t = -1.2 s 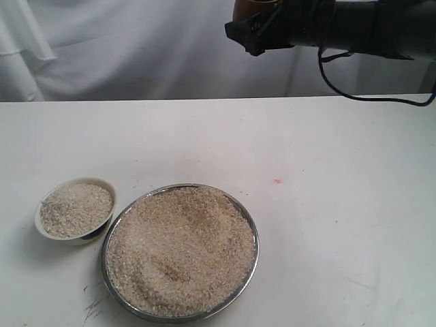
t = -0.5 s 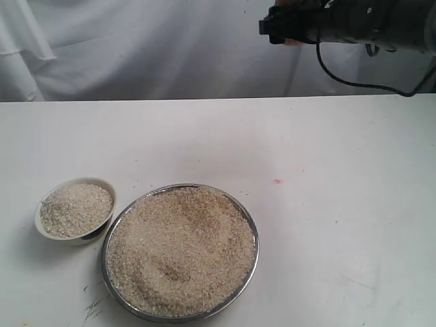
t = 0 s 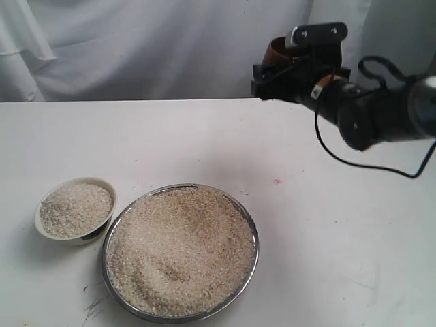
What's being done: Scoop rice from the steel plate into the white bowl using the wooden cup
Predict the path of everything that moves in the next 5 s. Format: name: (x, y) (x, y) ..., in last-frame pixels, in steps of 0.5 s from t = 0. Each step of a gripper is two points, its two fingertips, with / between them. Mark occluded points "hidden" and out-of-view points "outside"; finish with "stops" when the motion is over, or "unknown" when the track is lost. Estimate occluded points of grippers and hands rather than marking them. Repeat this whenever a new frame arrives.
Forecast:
brown wooden cup: (285, 65) (272, 124) (282, 168) (295, 196) (291, 193) (286, 194) (281, 200) stops
robot's right gripper: (257, 69)/(295, 63) (244, 134)/(274, 117) (255, 179)/(282, 160) (269, 210)/(297, 186) (260, 201)/(287, 179) (263, 207)/(289, 184) (261, 167)/(293, 143) (297, 64)/(297, 64) (359, 16)/(359, 16) outside outside

